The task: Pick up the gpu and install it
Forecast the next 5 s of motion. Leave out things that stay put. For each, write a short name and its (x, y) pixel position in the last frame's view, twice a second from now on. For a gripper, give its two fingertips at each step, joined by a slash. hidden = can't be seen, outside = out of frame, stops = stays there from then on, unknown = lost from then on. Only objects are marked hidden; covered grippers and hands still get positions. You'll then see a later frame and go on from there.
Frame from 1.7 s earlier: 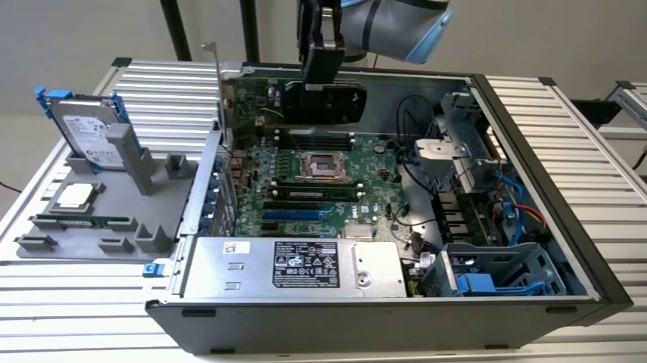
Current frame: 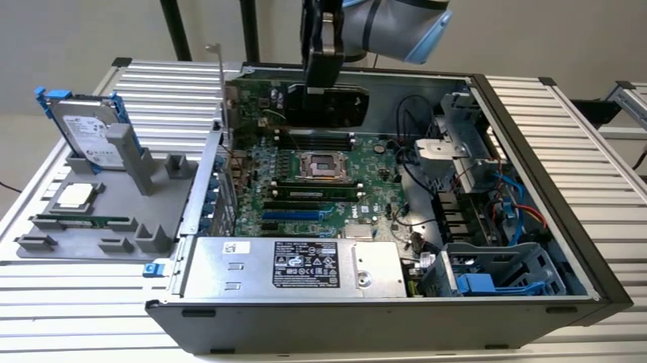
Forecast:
green graphics card with black cooler: (295, 105) (298, 106) (300, 107) (301, 108) (302, 109) (303, 109) (304, 111) (304, 113) (305, 115) stops
gripper: (311, 103)/(311, 103) (314, 105)/(314, 105) (316, 106)/(316, 106) (317, 108)/(317, 108) (317, 108)/(317, 108) (317, 109)/(317, 109) (318, 110)/(318, 110) (319, 112)/(319, 112) (319, 114)/(319, 114) (320, 117)/(320, 117) (321, 120)/(321, 120)

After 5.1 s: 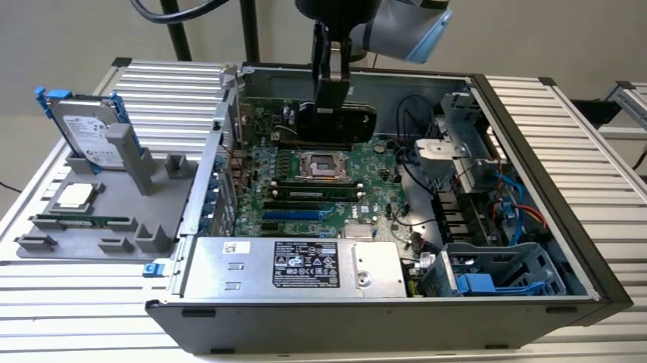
green graphics card with black cooler: (306, 120) (307, 122) (307, 122) (307, 124) (307, 127) (308, 129) (308, 131) (309, 133) (309, 135) stops
gripper: (321, 120)/(321, 120) (322, 122)/(322, 122) (322, 122)/(322, 122) (322, 124)/(322, 124) (322, 127)/(322, 127) (322, 129)/(322, 129) (323, 131)/(323, 131) (323, 134)/(323, 134) (323, 136)/(323, 136) stops

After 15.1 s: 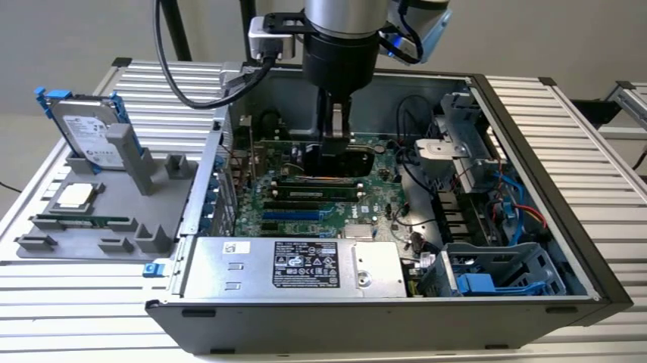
green graphics card with black cooler: (312, 158) (311, 162) (311, 163) (311, 164) (311, 165) (311, 166) (311, 167) (311, 168) (310, 171) stops
gripper: (325, 159)/(325, 159) (325, 164)/(325, 164) (325, 164)/(325, 164) (325, 164)/(325, 164) (325, 165)/(325, 165) (324, 166)/(324, 166) (324, 166)/(324, 166) (324, 169)/(324, 169) (323, 172)/(323, 172) stops

